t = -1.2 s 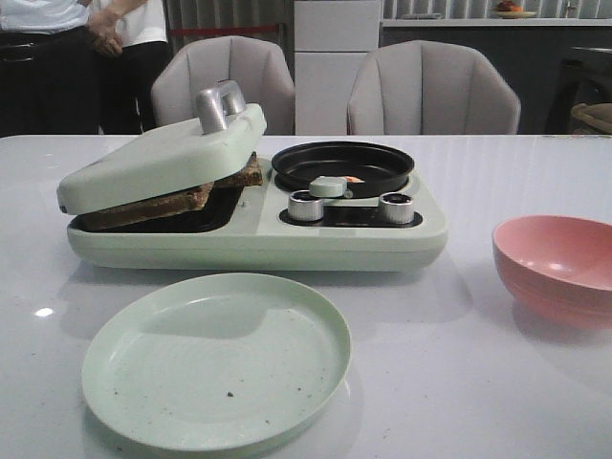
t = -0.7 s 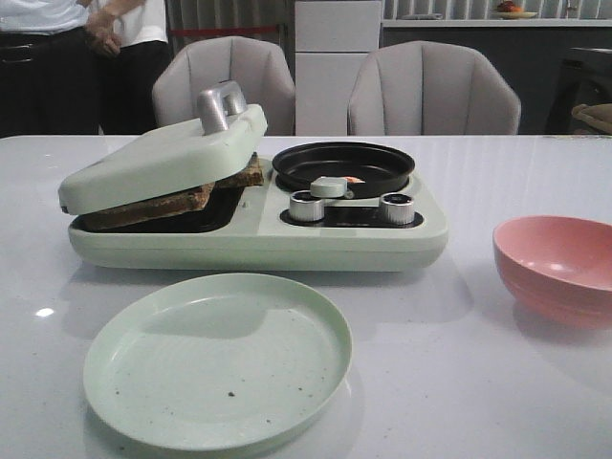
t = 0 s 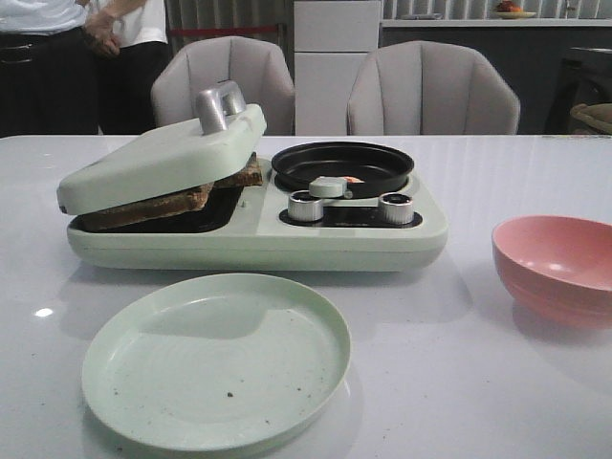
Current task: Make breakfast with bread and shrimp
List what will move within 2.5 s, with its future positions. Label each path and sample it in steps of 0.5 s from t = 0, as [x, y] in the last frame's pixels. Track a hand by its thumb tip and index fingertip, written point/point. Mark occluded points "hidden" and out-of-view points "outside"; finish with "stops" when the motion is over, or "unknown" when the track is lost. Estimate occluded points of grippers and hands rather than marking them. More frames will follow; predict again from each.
human hand on the left: [120, 43]/[117, 54] [121, 43]/[118, 54] [132, 44]/[128, 55] [139, 44]/[136, 56] [147, 45]/[143, 56] [153, 45]/[149, 56]
human hand on the right: [85, 28]/[90, 44] [86, 28]/[92, 44] [94, 27]/[99, 44] [101, 27]/[108, 44] [109, 27]/[116, 44] [115, 27]/[122, 44]

